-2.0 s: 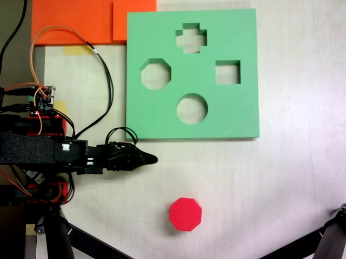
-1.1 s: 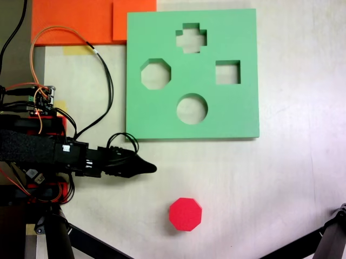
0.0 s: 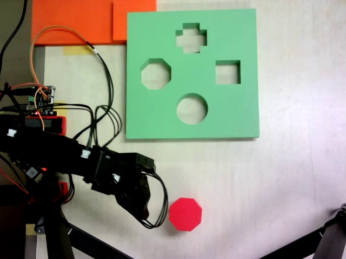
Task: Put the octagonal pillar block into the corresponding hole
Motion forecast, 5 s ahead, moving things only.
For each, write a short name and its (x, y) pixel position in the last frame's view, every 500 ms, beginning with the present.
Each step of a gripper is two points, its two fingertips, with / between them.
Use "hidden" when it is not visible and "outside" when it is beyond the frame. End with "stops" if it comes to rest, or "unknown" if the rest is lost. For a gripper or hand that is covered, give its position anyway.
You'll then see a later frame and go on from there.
red octagonal pillar block: (185, 214) (185, 214) (185, 214) (185, 214) (185, 214) (184, 195) (182, 146) (179, 97) (162, 67) (157, 65) (154, 64)
gripper: (152, 215)/(148, 177) (159, 245)/(159, 191) (186, 243)/(181, 190) (187, 246)/(183, 196) (185, 233)/(183, 199) (183, 229)/(180, 197) (188, 219)/(185, 185) (185, 126)/(175, 94) (166, 86)/(156, 56) (167, 88)/(158, 58) (163, 86)/(152, 57)

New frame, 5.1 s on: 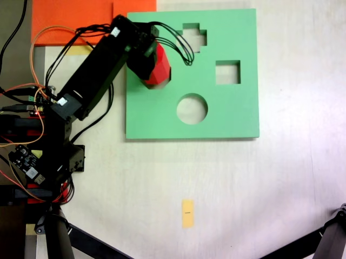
red octagonal pillar block: (153, 63) (154, 63) (154, 65) (154, 66) (154, 67) (154, 68) stops
gripper: (162, 86)/(151, 58) (163, 86)/(150, 59) (161, 89)/(148, 62) (162, 88)/(147, 62) (165, 84)/(151, 58) (167, 83)/(152, 58) (167, 90)/(152, 65) (173, 98)/(149, 57) (180, 88)/(135, 62) (185, 167)/(162, 152) (160, 157)/(144, 157)

